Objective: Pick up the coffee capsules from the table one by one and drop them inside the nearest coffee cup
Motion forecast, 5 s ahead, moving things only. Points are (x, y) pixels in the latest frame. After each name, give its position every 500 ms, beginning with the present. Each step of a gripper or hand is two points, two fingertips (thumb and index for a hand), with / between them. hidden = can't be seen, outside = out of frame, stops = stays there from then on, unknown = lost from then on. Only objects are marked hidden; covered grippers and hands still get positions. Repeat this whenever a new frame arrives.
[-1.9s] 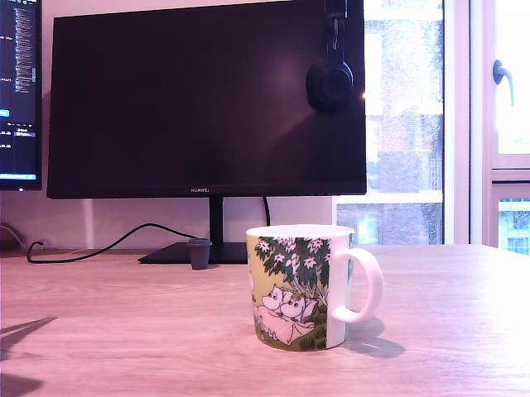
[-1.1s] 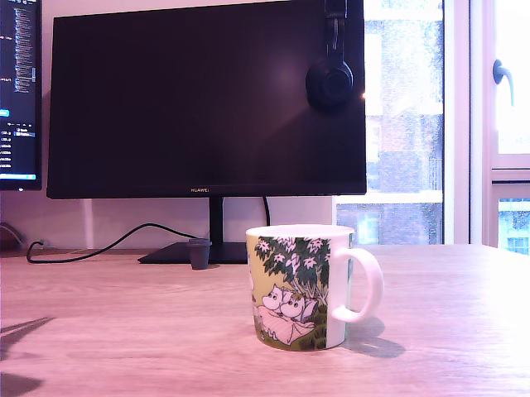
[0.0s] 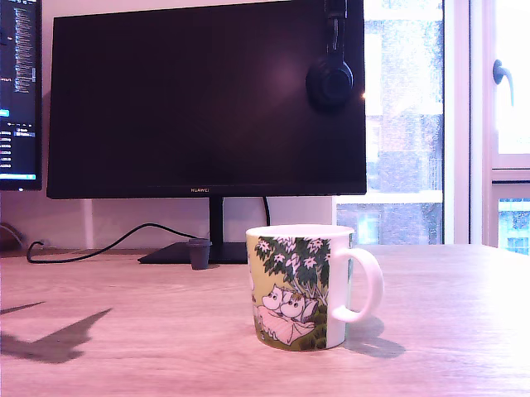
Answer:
gripper: outside/(1, 40) outside/(34, 92) (32, 152)/(78, 140) (58, 205)/(101, 199) (96, 235)/(136, 230) (123, 251)/(161, 245) (153, 259)/(188, 257) (165, 245)/(201, 243) (180, 258)/(215, 257) (190, 248)/(224, 246) (191, 257)/(218, 256)

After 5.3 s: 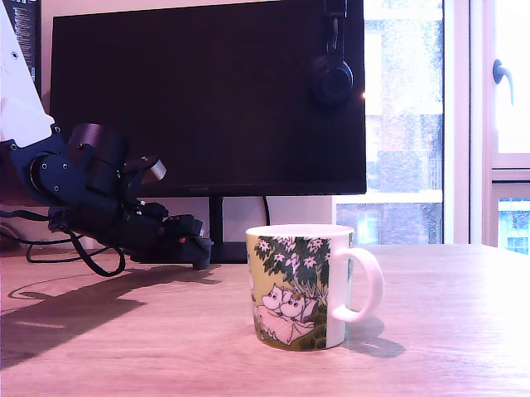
dark grey cup-shaped coffee capsule: (201, 254) (203, 252) (205, 251) (193, 220) (180, 189) (198, 162) (213, 141) (217, 132) (220, 122) (237, 127) (269, 159)
gripper: (197, 257)/(211, 256) (199, 249)/(210, 249) (201, 253)/(212, 253) (185, 213)/(196, 212) (174, 191)/(186, 189) (185, 165)/(197, 159) (205, 149)/(218, 141) (205, 146)/(219, 137) (207, 149)/(220, 139) (226, 134)/(241, 123) (267, 150)/(283, 141)

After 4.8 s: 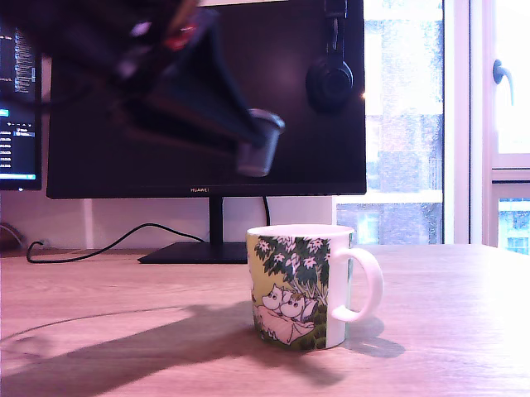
dark grey cup-shaped coffee capsule: (259, 143) (283, 182) (295, 203) (295, 203) hidden hidden hidden hidden hidden hidden hidden
white cup-shaped coffee capsule: hidden hidden hidden hidden hidden hidden (321, 318) (250, 305) (196, 295) stops
human hand: outside outside outside outside outside outside (344, 294)/(302, 279) (253, 180)/(182, 153) (185, 95)/(91, 58) outside outside
gripper: (249, 153)/(265, 144) (275, 195)/(292, 188) (286, 214)/(304, 209) (285, 214)/(305, 209) (274, 216)/(325, 201) (294, 208)/(313, 202) (281, 143)/(281, 143) (212, 99)/(212, 99) (191, 105)/(191, 104) (200, 124)/(200, 124) (183, 191)/(184, 190)

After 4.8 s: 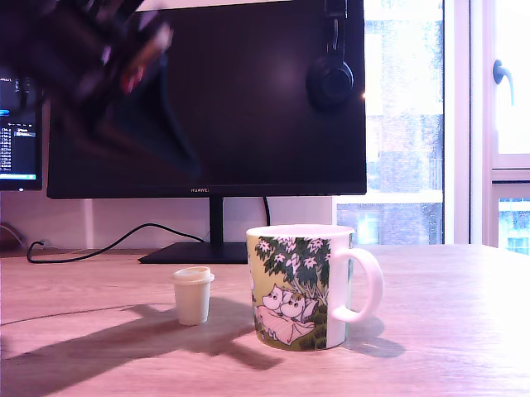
white cup-shaped coffee capsule: (192, 295) (192, 295) (192, 295) (192, 295) (192, 295) (191, 289) (189, 272) (188, 256) (185, 186) (221, 115) (257, 124)
gripper: (197, 179)/(197, 179) (139, 229)/(139, 229) (121, 251)/(127, 251) (137, 286)/(170, 293) (145, 300)/(191, 312) (184, 298)/(232, 309) (189, 311)/(222, 319) (193, 313)/(209, 317) (194, 218)/(208, 217) (233, 142)/(247, 134) (268, 155)/(284, 145)

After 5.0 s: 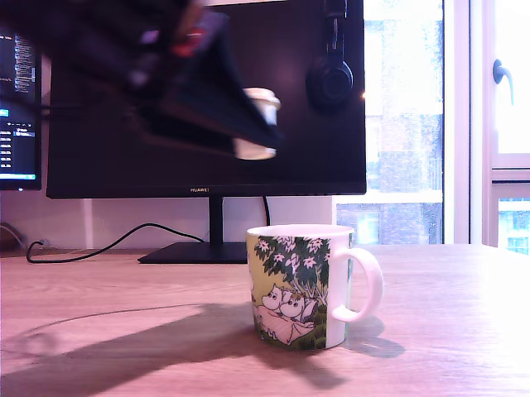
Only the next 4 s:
white cup-shaped coffee capsule: (257, 124) (272, 149) (287, 174) hidden hidden hidden hidden hidden hidden
gripper: (268, 155)/(284, 145) (287, 207)/(304, 203) (294, 217)/(311, 214) (293, 214)/(318, 209) (291, 212)/(333, 203) (311, 174)/(319, 171) (172, 195)/(172, 195) (14, 199)/(14, 198) outside

